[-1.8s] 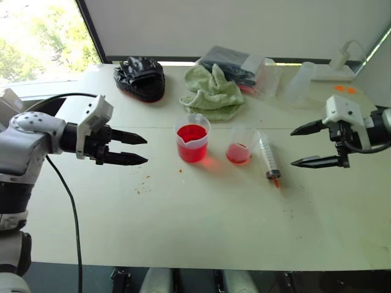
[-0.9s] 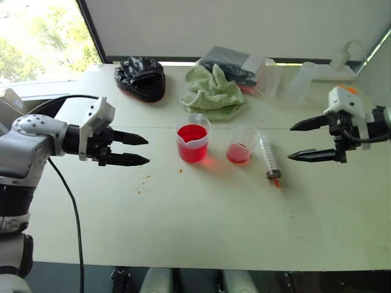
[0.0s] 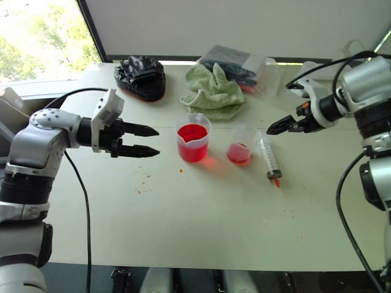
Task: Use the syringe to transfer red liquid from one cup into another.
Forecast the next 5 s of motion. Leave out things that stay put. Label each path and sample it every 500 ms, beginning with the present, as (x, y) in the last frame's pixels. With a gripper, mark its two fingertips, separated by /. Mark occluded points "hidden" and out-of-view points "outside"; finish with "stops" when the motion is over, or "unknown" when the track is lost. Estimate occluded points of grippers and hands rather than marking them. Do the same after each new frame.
clear syringe with orange tip: (268, 156) (268, 156) (268, 156) (273, 143) (284, 125) (295, 106) (252, 53) (198, 58) (183, 88) (181, 96) (180, 98)
left gripper: (159, 134)/(160, 153) (158, 133)/(159, 152) (157, 132)/(159, 151) (156, 129)/(159, 148) (155, 123)/(159, 142) (154, 118)/(159, 137) (152, 93)/(157, 110) (147, 70)/(154, 84) (155, 55)/(162, 69) (163, 49)/(171, 64) (168, 51)/(176, 65)
right gripper: (270, 126)/(266, 133) (266, 138)/(263, 145) (262, 147)/(259, 154) (266, 139)/(262, 146) (275, 122)/(272, 128) (285, 105)/(283, 110) (240, 51)/(237, 54) (186, 60)/(182, 62) (173, 91)/(169, 93) (173, 99)/(169, 101) (172, 101)/(168, 103)

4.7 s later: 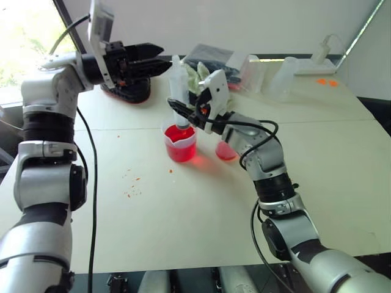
clear syringe with orange tip: (180, 96) (180, 99) (180, 101) (181, 100) (182, 98) (182, 100) (182, 99) (173, 102) (176, 96) (180, 90) (204, 70)
left gripper: (164, 49)/(173, 63) (170, 53)/(178, 67) (175, 58)/(181, 69) (179, 62)/(182, 66) (182, 57)/(185, 61) (182, 58)/(185, 62) (181, 53)/(184, 57) (168, 46)/(179, 65) (156, 52)/(166, 70) (141, 60)/(151, 76) (141, 62)/(150, 77)
right gripper: (172, 99)/(167, 101) (172, 103)/(168, 104) (171, 105)/(168, 107) (173, 103)/(169, 105) (173, 101)/(170, 103) (173, 107)/(170, 108) (173, 107)/(170, 108) (165, 112)/(161, 113) (167, 106)/(164, 108) (171, 100)/(168, 102) (194, 80)/(190, 82)

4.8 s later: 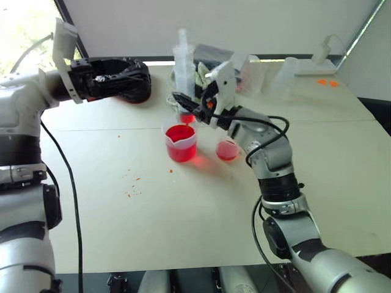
clear syringe with orange tip: (185, 79) (233, 55) (244, 78) (241, 88) (241, 90) (242, 93) (244, 95) stops
left gripper: (136, 63)/(145, 78) (148, 60)/(158, 77) (179, 49)/(188, 68) (211, 32)/(224, 45) (224, 33)/(238, 44) (232, 38)/(245, 50) (241, 43)/(253, 56) (246, 53)/(250, 59) (246, 59)/(248, 63) (247, 63)/(249, 67) (248, 64)/(251, 69)
right gripper: (176, 92)/(172, 93) (221, 62)/(216, 64) (231, 84)/(227, 86) (229, 95)/(225, 97) (230, 98)/(225, 100) (231, 100)/(227, 102) (232, 101)/(228, 104) stops

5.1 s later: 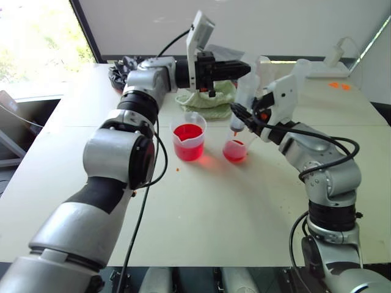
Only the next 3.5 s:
clear syringe with orange tip: (245, 97) (250, 89) (246, 86) (259, 82) (273, 78) (283, 87) (282, 118) (280, 148)
left gripper: (249, 65)/(251, 69) (249, 65)/(261, 79) (242, 61)/(254, 75) (209, 89)/(215, 104) (176, 117)/(177, 133) (168, 129)/(168, 146) (166, 138)/(167, 156) (165, 147)/(166, 166)
right gripper: (235, 103)/(230, 105) (239, 92)/(235, 94) (235, 90)/(230, 92) (248, 85)/(243, 87) (261, 80)/(256, 82) (271, 86)/(266, 90) (271, 114)/(267, 118) (271, 142)/(268, 146)

